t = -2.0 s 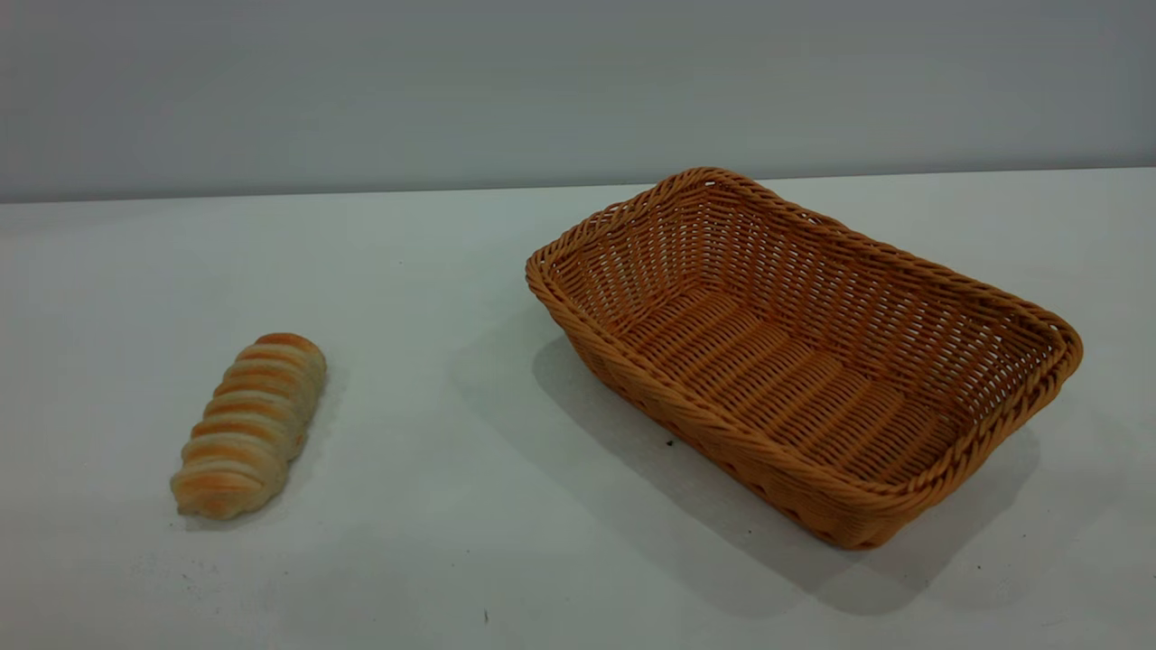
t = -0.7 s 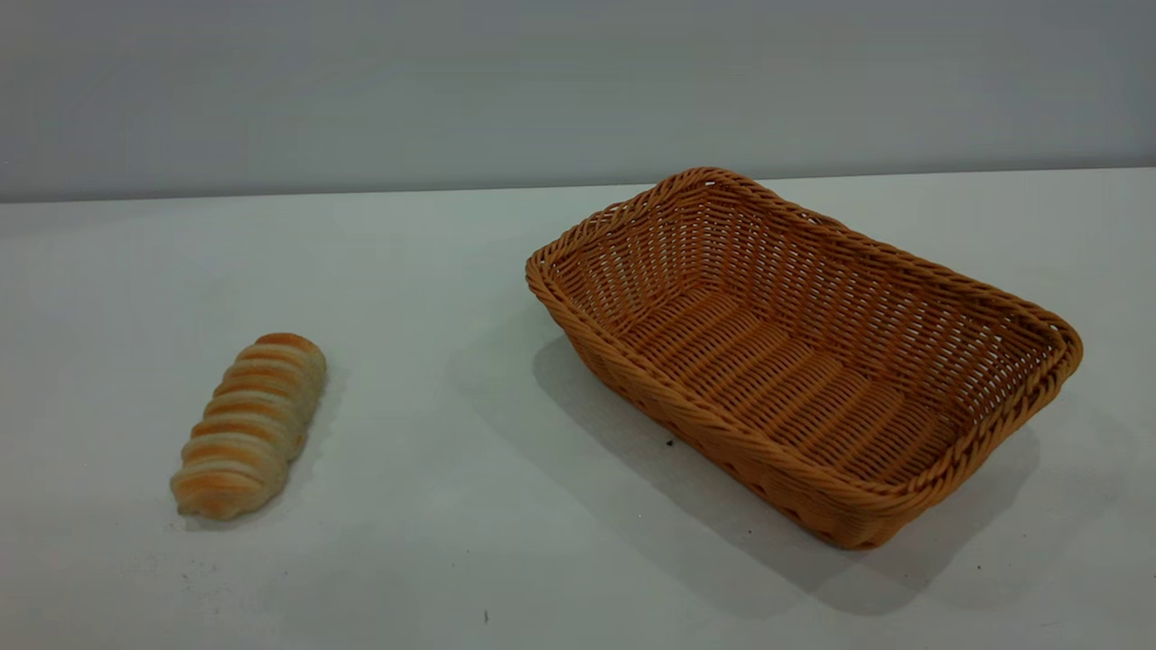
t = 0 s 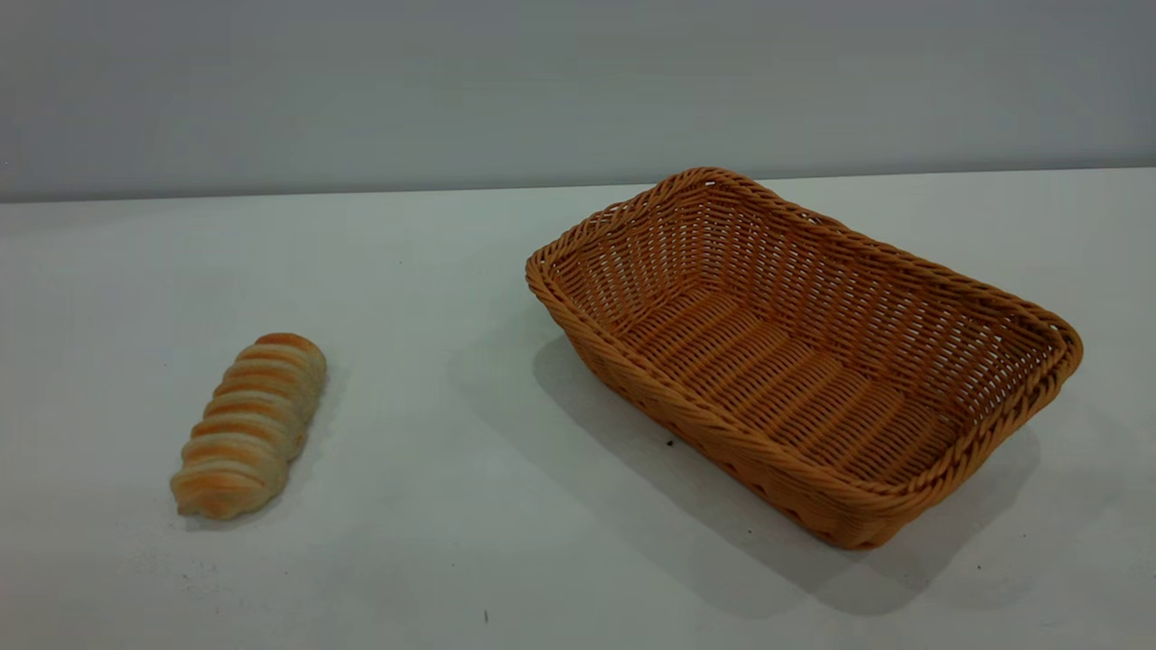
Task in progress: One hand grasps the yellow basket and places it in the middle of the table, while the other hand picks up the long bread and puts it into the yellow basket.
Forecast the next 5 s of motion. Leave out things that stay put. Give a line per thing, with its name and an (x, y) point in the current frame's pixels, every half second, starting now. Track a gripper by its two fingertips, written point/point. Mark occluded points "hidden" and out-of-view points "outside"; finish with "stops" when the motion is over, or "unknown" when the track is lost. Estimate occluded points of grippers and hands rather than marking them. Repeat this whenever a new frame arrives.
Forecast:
yellow wicker basket: (802, 358) (802, 358) (802, 358) (802, 358) (800, 356) (764, 336) (677, 321) (578, 346) (545, 365) stops
right gripper: outside outside outside (1050, 347)/(1126, 382) (991, 407)/(1063, 444) (935, 383)/(995, 408) (866, 353)/(914, 356) (774, 343)/(825, 338) (833, 260)/(888, 278) outside outside

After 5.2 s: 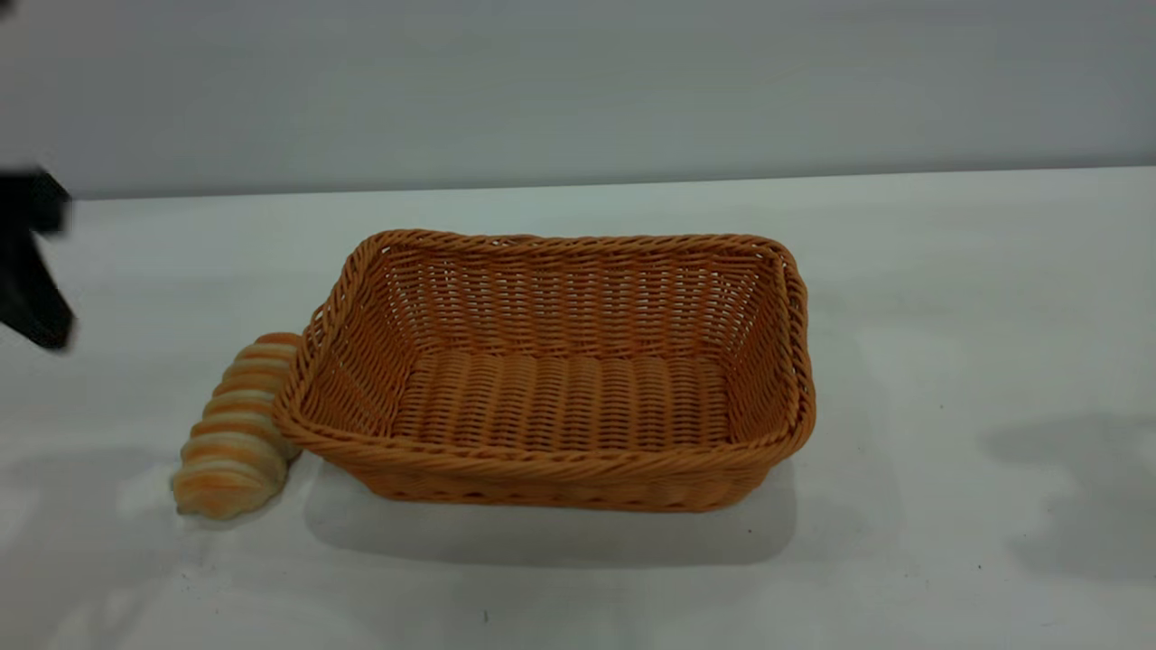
long ridged bread: (251, 426) (250, 428) (249, 429) (173, 364) (284, 266) (436, 214) (480, 326) (475, 370) stops
left gripper: (67, 325)/(52, 347) (155, 366)/(123, 408) (243, 407)/(193, 469) (181, 326)/(138, 405) (270, 257)/(256, 316) (404, 241)/(416, 276) (400, 281)/(397, 311) outside outside outside outside

